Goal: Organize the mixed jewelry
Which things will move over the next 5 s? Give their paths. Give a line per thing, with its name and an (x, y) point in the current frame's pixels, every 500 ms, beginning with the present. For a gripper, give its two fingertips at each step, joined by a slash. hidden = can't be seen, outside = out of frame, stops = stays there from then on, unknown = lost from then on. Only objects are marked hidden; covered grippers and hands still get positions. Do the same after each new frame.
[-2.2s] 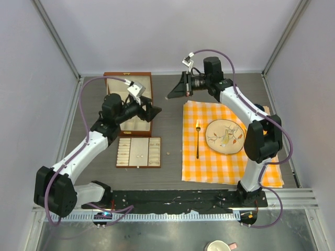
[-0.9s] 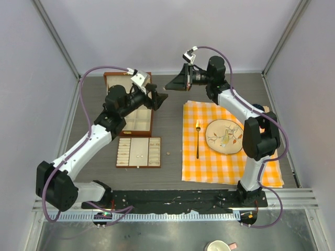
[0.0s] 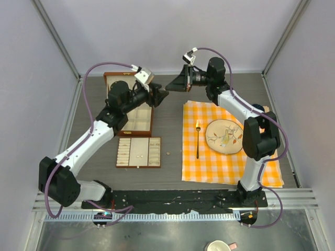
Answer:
robot's left gripper: (162, 86)/(169, 92) (164, 88)/(169, 92) (165, 90)/(168, 93) (165, 89)/(168, 92) (166, 90)/(168, 91) (166, 91)/(168, 92) (165, 91)/(167, 93) (165, 90)/(168, 93) (165, 90)/(167, 93) (164, 92)/(167, 95) (156, 98)/(161, 103)
robot's right gripper: (166, 89)/(166, 89) (166, 89)/(166, 89) (166, 89)/(166, 89) (166, 89)/(166, 89) (166, 89)/(166, 89) (166, 90)/(166, 90) (166, 91)/(166, 91) (167, 90)/(167, 90) (167, 90)/(167, 90) (168, 90)/(168, 90) (173, 98)/(174, 98)

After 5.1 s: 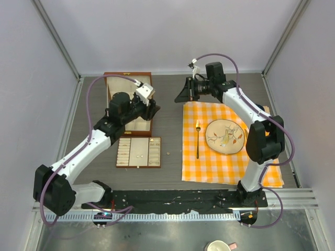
robot's left gripper: (154, 101)/(160, 107) (146, 118)/(152, 125) (145, 126)/(151, 133) (137, 123)/(144, 129) (126, 119)/(135, 124) (122, 118)/(132, 123) (121, 118)/(131, 123) (122, 118)/(131, 123) (122, 118)/(132, 123) (122, 118)/(131, 123) (119, 118)/(129, 122)
robot's right gripper: (175, 101)/(175, 101) (174, 124)/(174, 123) (174, 136)/(176, 133) (171, 154)/(173, 149) (168, 155)/(170, 149) (167, 154)/(170, 149) (166, 155)/(168, 150) (166, 156)/(168, 151) (165, 155)/(167, 151) (166, 154)/(167, 152) (163, 147)/(164, 146)

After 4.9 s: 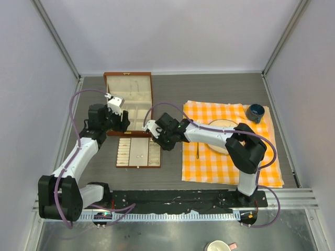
robot's left gripper: (119, 118)/(129, 122) (109, 117)/(122, 120) (102, 118)/(116, 118) stops
robot's right gripper: (164, 149)/(165, 147) (158, 139)/(159, 137) (155, 137)/(156, 135) (154, 138)/(155, 136) (154, 139)/(154, 137) stops

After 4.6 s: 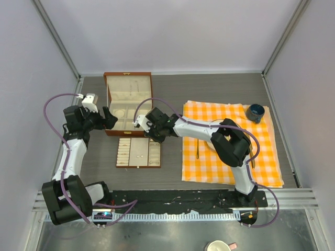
robot's left gripper: (103, 117)/(117, 118) (103, 117)/(117, 119) (103, 117)/(117, 119) (105, 119)/(119, 121) (104, 119)/(119, 121) (101, 116)/(117, 118) (102, 131)/(117, 137) (99, 136)/(115, 142) (96, 134)/(113, 139) stops
robot's right gripper: (155, 141)/(156, 138) (155, 141)/(156, 138) (155, 138)/(156, 134) (159, 134)/(161, 129) (174, 118)/(180, 111) (189, 107)/(201, 99) (183, 118)/(194, 108) (160, 149)/(168, 140) (156, 154)/(164, 148) (158, 153)/(164, 149) (159, 151)/(163, 148)

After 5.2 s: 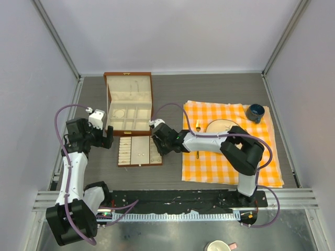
brown wooden jewelry box: (129, 105) (129, 105) (129, 105) (129, 105) (129, 105) (129, 105) (130, 105) (139, 104) (144, 105) stops
cream-lined jewelry tray: (140, 151) (142, 158) (148, 161) (150, 158) (151, 134) (151, 117) (148, 108) (148, 108) (149, 109) (147, 110) (147, 112)
small gold ring: hidden (151, 141) (155, 143) (157, 139) (161, 118) (163, 103) (162, 95) (163, 95) (163, 97) (160, 97) (159, 99)
robot's left gripper: (96, 134)/(113, 138) (94, 131)/(111, 135) (89, 124)/(107, 124) (86, 115)/(103, 113) (87, 116)/(103, 111) (90, 114)/(105, 110) (93, 115)/(108, 111) (103, 116)/(119, 113) (108, 119)/(124, 116) (106, 118)/(121, 115) (100, 115)/(116, 111)
robot's right gripper: (160, 150)/(163, 148) (161, 147)/(161, 147) (166, 149)/(167, 149) (169, 145)/(169, 144) (172, 125)/(172, 125) (170, 109)/(170, 109) (170, 105)/(170, 105) (170, 106)/(170, 106) (171, 108)/(171, 108) (168, 106)/(168, 106) (166, 107)/(166, 107)

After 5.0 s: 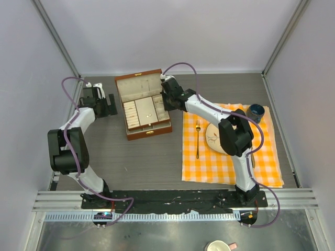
robot's left gripper: (100, 115)/(116, 111) (100, 114)/(116, 111) (100, 114)/(116, 111) (100, 114)/(116, 111) (100, 114)/(116, 111) (100, 114)/(116, 111) (100, 114)/(116, 111) (100, 115)/(116, 112) (101, 115)/(117, 112) (103, 111)/(118, 109) (103, 92)/(120, 94)
robot's right gripper: (166, 107)/(166, 107) (165, 106)/(165, 106) (165, 108)/(166, 108) (166, 110)/(166, 110) (166, 111)/(166, 111) (166, 112)/(166, 112) (166, 112)/(166, 112) (164, 113)/(167, 112) (162, 114)/(168, 112) (164, 108)/(172, 106) (174, 98)/(186, 95)

